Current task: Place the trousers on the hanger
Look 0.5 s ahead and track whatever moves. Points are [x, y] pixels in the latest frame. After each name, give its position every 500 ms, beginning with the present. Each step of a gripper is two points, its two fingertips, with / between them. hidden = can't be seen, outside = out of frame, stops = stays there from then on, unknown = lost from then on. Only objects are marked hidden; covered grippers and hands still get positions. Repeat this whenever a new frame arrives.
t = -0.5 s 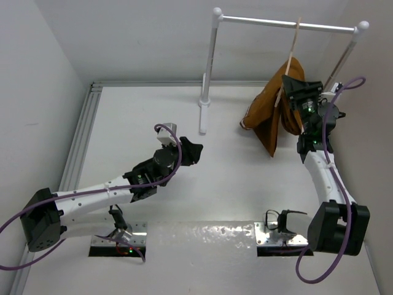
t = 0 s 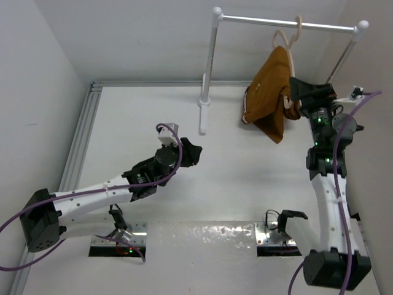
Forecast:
robot's left gripper: [191, 147]/[201, 147] [168, 139]/[177, 140]
robot's right gripper: [292, 78]/[302, 90] [301, 121]/[319, 126]

